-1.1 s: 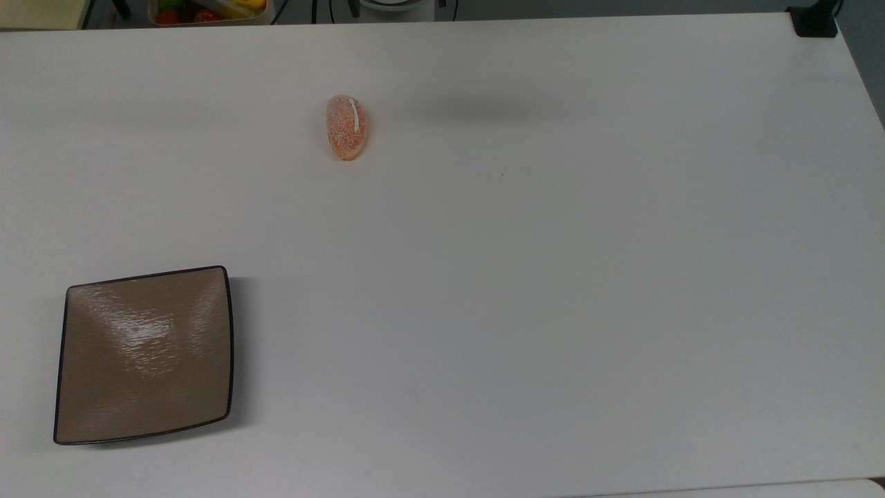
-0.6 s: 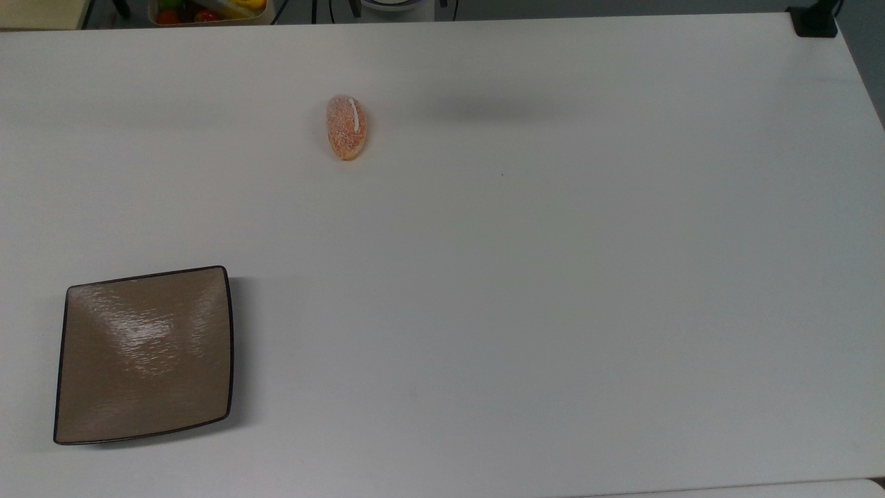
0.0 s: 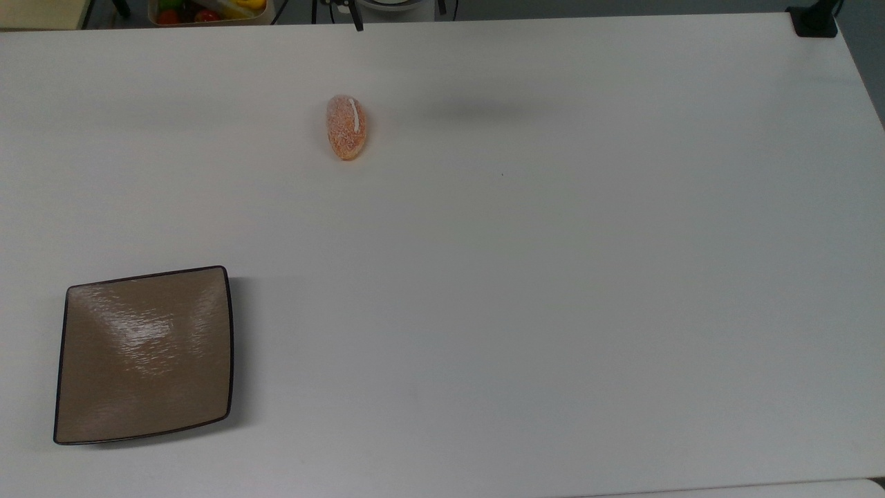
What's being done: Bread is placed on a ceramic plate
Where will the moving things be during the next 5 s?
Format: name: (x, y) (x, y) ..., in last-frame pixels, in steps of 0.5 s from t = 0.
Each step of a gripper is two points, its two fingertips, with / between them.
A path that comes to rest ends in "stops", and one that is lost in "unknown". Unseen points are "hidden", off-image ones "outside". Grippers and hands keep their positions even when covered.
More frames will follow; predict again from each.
oval bread roll: (347, 127) (347, 127) (347, 127) (347, 127) (347, 127) (347, 127) (347, 127) (345, 127) (325, 122) (266, 108) (206, 133)
black two-finger gripper: (359, 29)/(444, 12) (327, 43)/(405, 25) (296, 53)/(371, 41) (301, 84)/(369, 72) (310, 96)/(373, 86) (317, 116)/(377, 106) (320, 129)/(379, 120) (328, 130)/(363, 125) (313, 117)/(336, 116) (253, 101)/(278, 104) (191, 126)/(220, 129)

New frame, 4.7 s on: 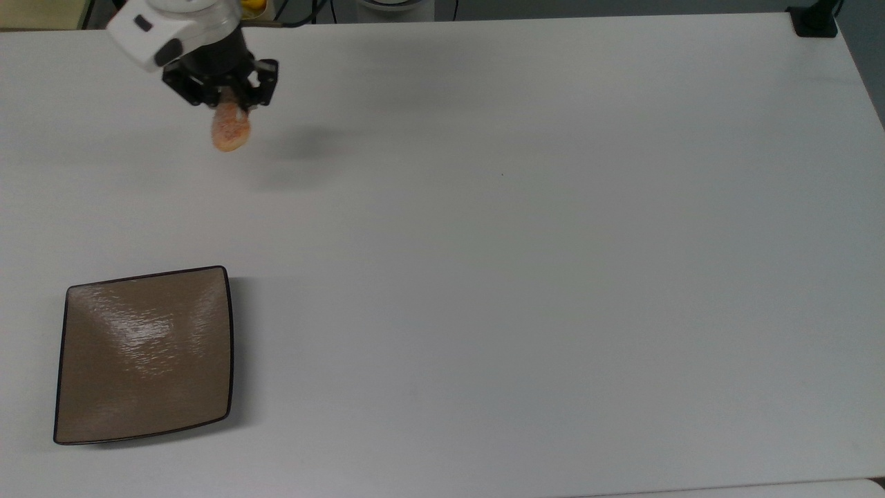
oval bread roll: (231, 116) (182, 150) (138, 221) (135, 282) (142, 334) (153, 358) (156, 365) stops
black two-finger gripper: (217, 108)/(245, 112) (166, 143)/(196, 146) (122, 214)/(153, 215) (119, 273)/(152, 277) (126, 324)/(160, 330) (124, 353)/(179, 354) (94, 349)/(174, 350) (79, 285)/(170, 289) (82, 227)/(174, 232) outside outside

